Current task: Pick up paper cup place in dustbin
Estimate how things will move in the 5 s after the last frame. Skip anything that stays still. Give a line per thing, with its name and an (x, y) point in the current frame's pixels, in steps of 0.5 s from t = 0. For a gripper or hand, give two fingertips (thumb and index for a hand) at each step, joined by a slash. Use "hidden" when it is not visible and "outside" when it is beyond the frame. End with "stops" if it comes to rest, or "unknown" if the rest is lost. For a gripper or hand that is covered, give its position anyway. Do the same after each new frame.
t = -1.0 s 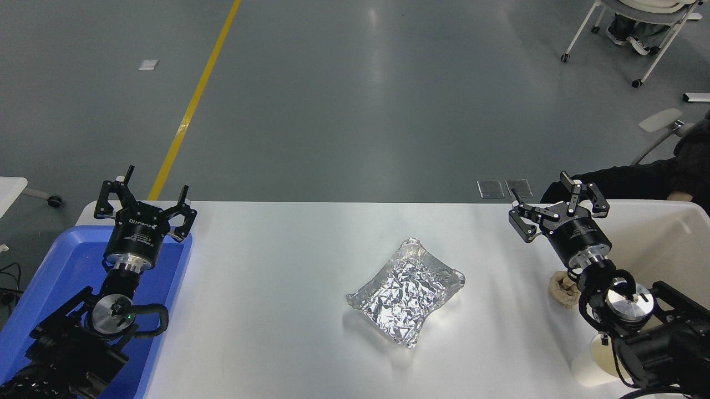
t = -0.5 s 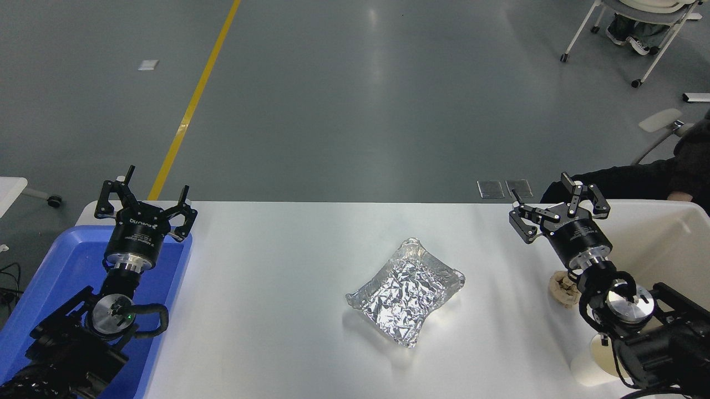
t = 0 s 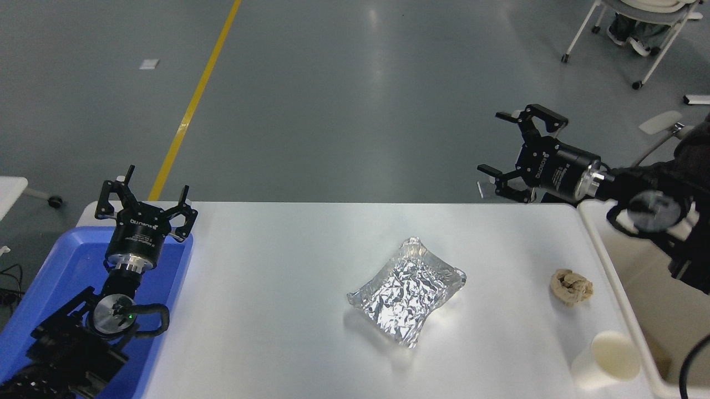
white paper cup: (606, 359) (606, 359) (606, 359) (606, 359) (606, 359) (606, 359) (606, 359) (606, 359) (603, 358) (599, 354) (611, 330)
robot's right gripper: (501, 117)/(481, 164) (473, 176)/(507, 205) (472, 204)/(529, 213) (453, 200)/(517, 209) (572, 210)/(640, 216) (689, 333)/outside (666, 362)/outside (630, 349)/(687, 362) (623, 362)/(629, 364) (618, 363)/(618, 363) (634, 342)/(634, 342)

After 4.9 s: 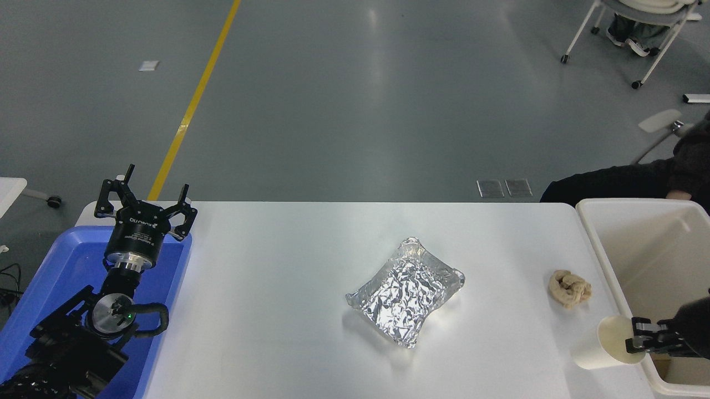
white paper cup: (608, 342) (623, 280) (639, 214) (642, 182) (705, 192) (708, 245) (684, 273) (670, 286) hidden hidden hidden
person's hand: (682, 201)/(670, 203) (682, 200)/(669, 202) outside (696, 196)/(683, 202) (695, 172)/(681, 179) (689, 175)/(681, 179) (705, 183)/(695, 188) (699, 187)/(689, 194) (703, 196)/(694, 203) (696, 188)/(687, 197) (694, 188)/(685, 197)
robot's right gripper: (631, 352)/(631, 352) (651, 283)/(651, 283) (672, 213)/(672, 213) (676, 176)/(676, 176) outside outside (709, 285)/(709, 285) (674, 284)/outside (651, 272)/(699, 297) (569, 238)/(617, 251) (471, 225)/(524, 230)

